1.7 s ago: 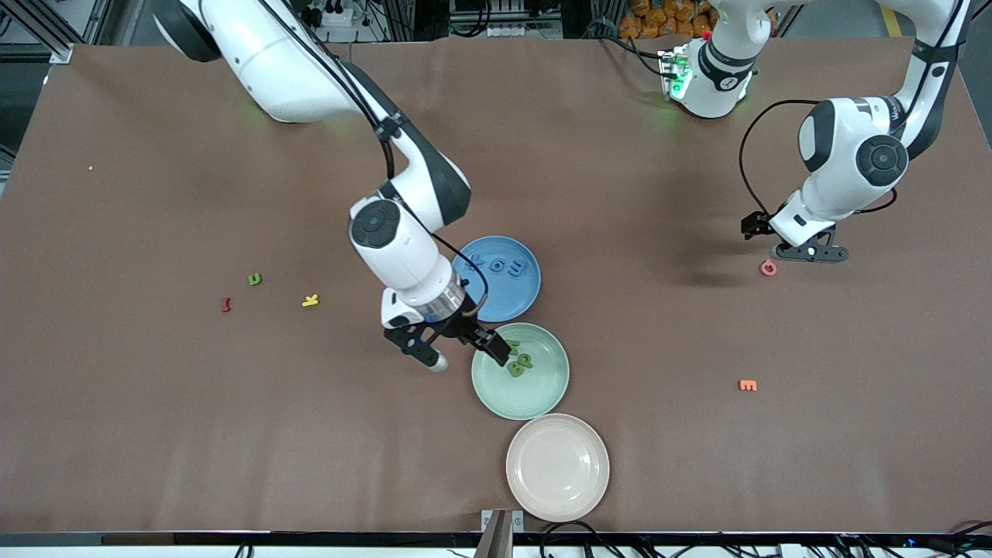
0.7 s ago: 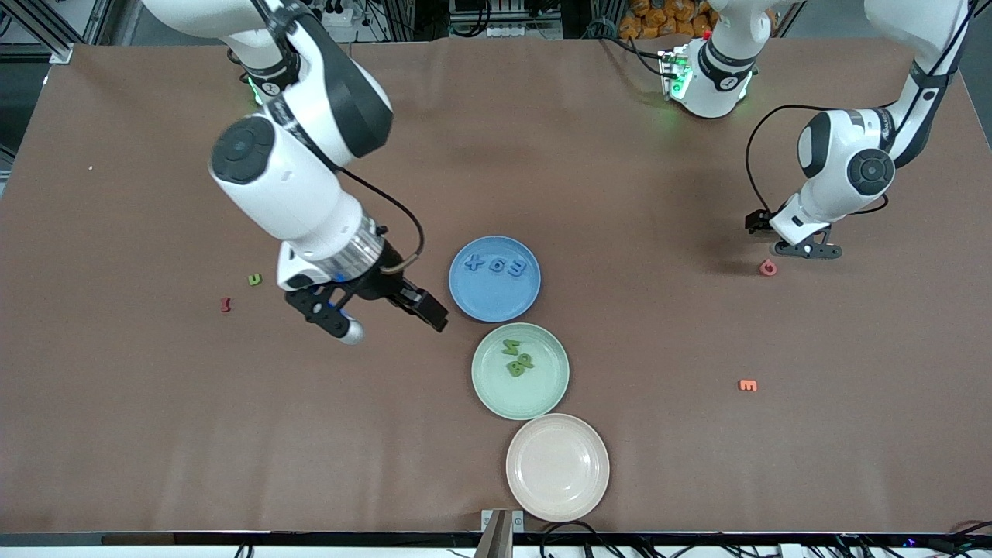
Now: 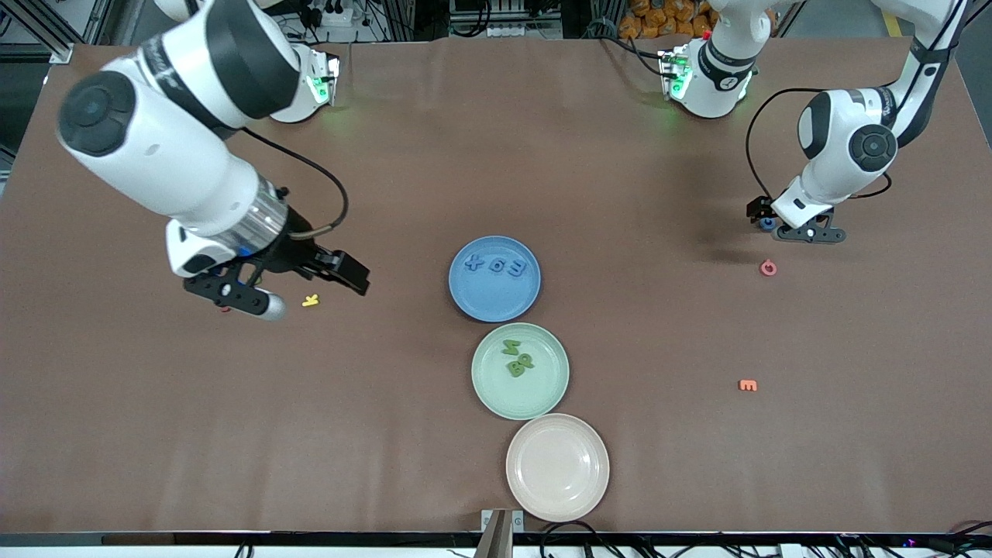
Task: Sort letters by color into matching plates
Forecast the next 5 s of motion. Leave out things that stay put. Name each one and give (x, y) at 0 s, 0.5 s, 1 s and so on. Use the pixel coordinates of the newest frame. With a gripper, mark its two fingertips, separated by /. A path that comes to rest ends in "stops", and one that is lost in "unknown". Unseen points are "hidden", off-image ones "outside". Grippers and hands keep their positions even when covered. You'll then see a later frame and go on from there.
robot's left gripper: (753, 221)/(793, 224) (751, 224)/(789, 227) (758, 224)/(796, 228) (757, 224)/(795, 228) (754, 224)/(793, 227) (755, 228)/(781, 229) (760, 228)/(777, 229) (762, 243)/(777, 244) (749, 276)/(765, 277) (721, 300)/(736, 299) (674, 319)/(690, 317)
robot's right gripper: (315, 274)/(364, 289) (280, 270)/(332, 277) (252, 273)/(305, 272) (244, 274)/(298, 269) (242, 272)/(296, 265) (230, 281)/(286, 274) (229, 282)/(285, 275) (211, 274)/(269, 264) (172, 268)/(232, 259) (148, 263)/(209, 253) (132, 259)/(193, 251)

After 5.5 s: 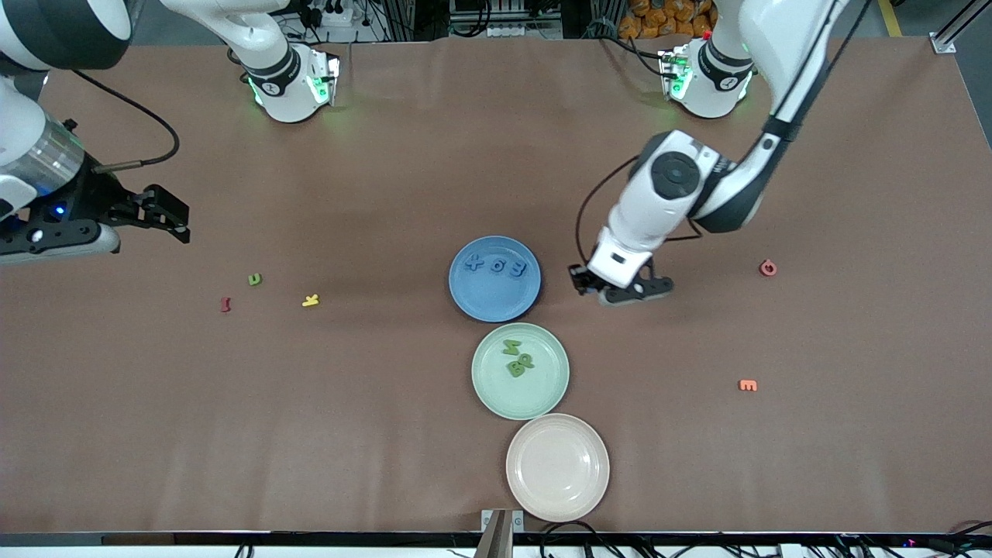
blue letter G: (594, 290) (517, 268) (508, 292) (513, 304) stops
robot's left gripper: (582, 292)/(597, 289) (508, 262)/(523, 259) (495, 268)/(519, 261) (537, 310)/(576, 295) (626, 330)/(670, 316) (691, 330)/(739, 323) (727, 319)/(777, 315) (779, 280)/(836, 278) (820, 242)/(882, 243) (832, 219)/(896, 222) (837, 218)/(903, 221)
robot's right gripper: (123, 248)/(187, 239) (111, 238)/(177, 229) (81, 228)/(147, 223) (80, 228)/(146, 223) (92, 227)/(156, 222) (139, 234)/(195, 225) (166, 251)/(214, 241) (190, 260)/(231, 250) (212, 266)/(248, 257) (225, 274)/(257, 266) (234, 278)/(263, 271)

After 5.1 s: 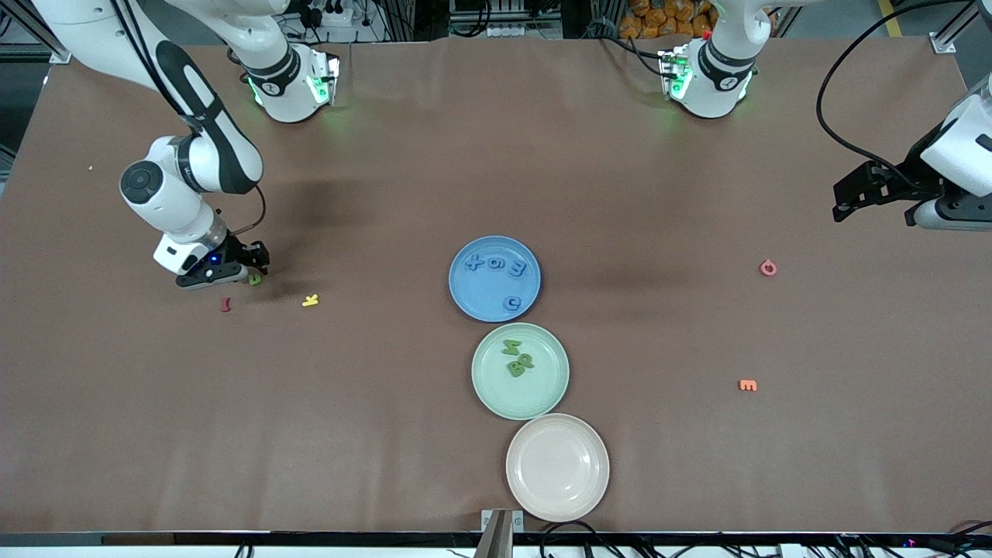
green letter: (254, 279) (254, 279) (254, 279) (257, 288) (288, 297) (348, 304) (420, 310) (470, 322) (496, 341) (490, 357) (488, 360)
robot's right gripper: (236, 278)/(264, 271) (243, 279)/(267, 273) (251, 279)/(261, 277) (251, 286)/(261, 284) (277, 295)/(288, 294) (340, 298)/(350, 299) (419, 305)/(429, 308) (470, 320)/(480, 325) (498, 336)/(506, 341) (498, 347)/(512, 357) (478, 349)/(509, 370)

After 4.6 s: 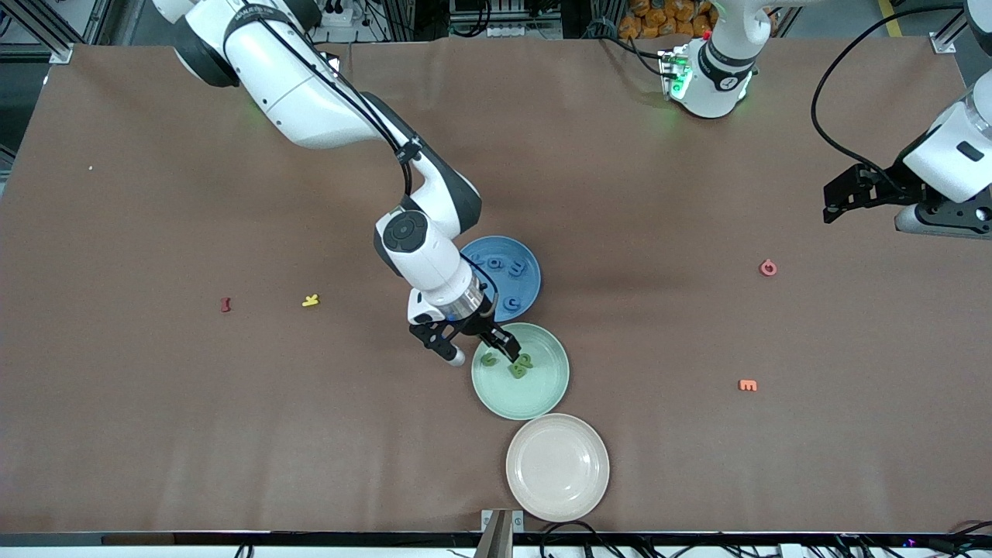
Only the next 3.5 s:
robot's right gripper: (495, 345)/(514, 359) (471, 349)/(501, 371) (419, 314)/(452, 337) (348, 279)/(386, 297) (247, 248)/(292, 257) (148, 239)/(202, 237) (114, 232)/(174, 226) (109, 224)/(169, 215)

